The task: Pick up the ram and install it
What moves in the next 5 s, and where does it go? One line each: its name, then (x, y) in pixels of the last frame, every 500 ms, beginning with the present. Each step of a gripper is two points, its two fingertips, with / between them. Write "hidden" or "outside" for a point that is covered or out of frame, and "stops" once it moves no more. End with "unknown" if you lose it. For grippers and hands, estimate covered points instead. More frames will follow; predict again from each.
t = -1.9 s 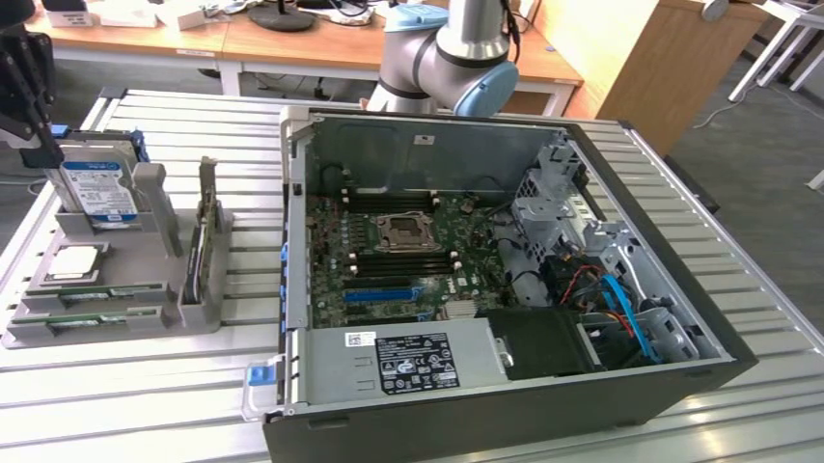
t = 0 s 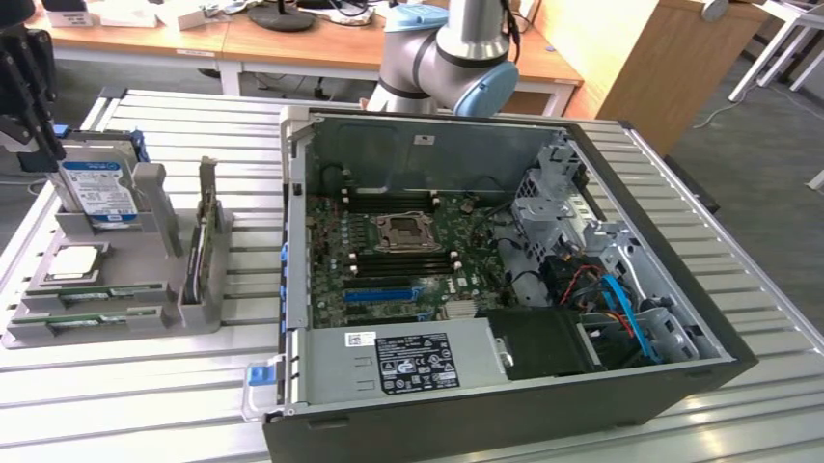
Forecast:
black robot gripper: (40, 170)/(55, 154) (40, 170)/(55, 154) (39, 171)/(56, 154) (39, 172)/(57, 154) (40, 174)/(58, 156) (42, 178)/(60, 159) (46, 184)/(63, 166) (49, 190)/(66, 172) (52, 196)/(69, 178) (54, 199)/(71, 181) (56, 203)/(72, 185)

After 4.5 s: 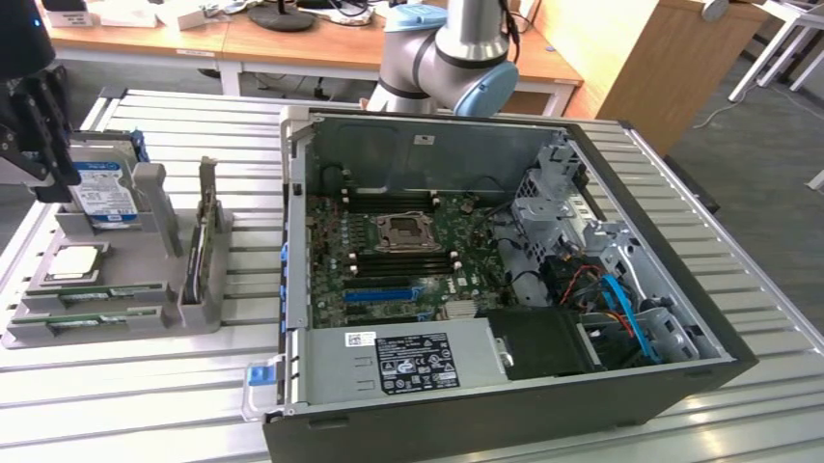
black robot gripper: (54, 199)/(71, 181) (56, 203)/(72, 185) (59, 207)/(74, 189) (60, 210)/(76, 191) (62, 213)/(78, 194) (64, 216)/(79, 196) (66, 219)/(81, 200) (68, 222)/(82, 204) (69, 225)/(83, 206) stops

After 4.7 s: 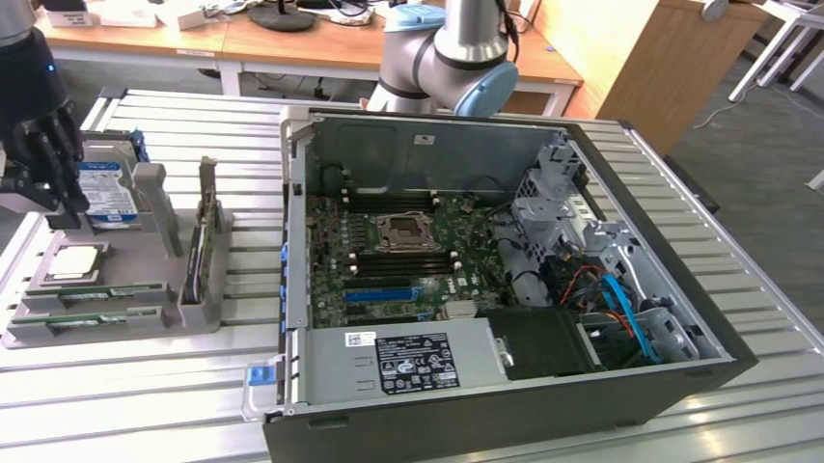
black robot gripper: (64, 226)/(80, 208) (62, 228)/(77, 210) (60, 230)/(75, 212) (57, 232)/(73, 213) (60, 238)/(75, 219) (63, 244)/(79, 224) (66, 249)/(82, 229) (68, 251)/(83, 232) (70, 254)/(84, 234) (70, 257)/(84, 238) (68, 261)/(82, 241)

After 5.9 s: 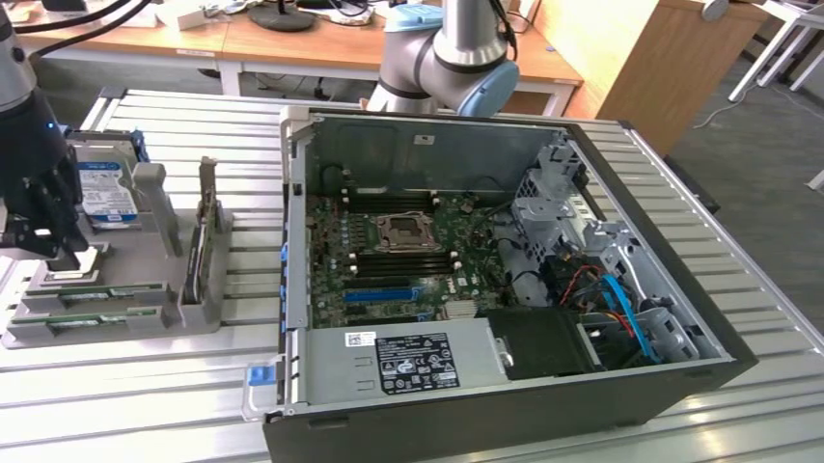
black robot gripper: (64, 269)/(79, 248) (64, 271)/(78, 251) (63, 274)/(77, 253) (62, 276)/(76, 255) (69, 286)/(82, 265) (71, 289)/(84, 268) (71, 289)/(84, 269) stops

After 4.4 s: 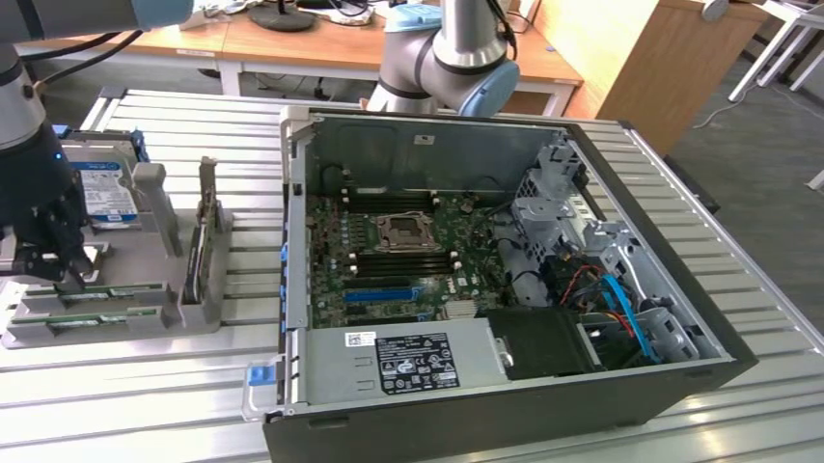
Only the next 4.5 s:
black robot gripper: (71, 292)/(84, 271) (70, 295)/(83, 275) (69, 298)/(82, 278) (68, 302)/(81, 281) (70, 305)/(83, 284) (73, 308)/(85, 288) (75, 312)/(87, 291) (77, 314)/(89, 294) stops

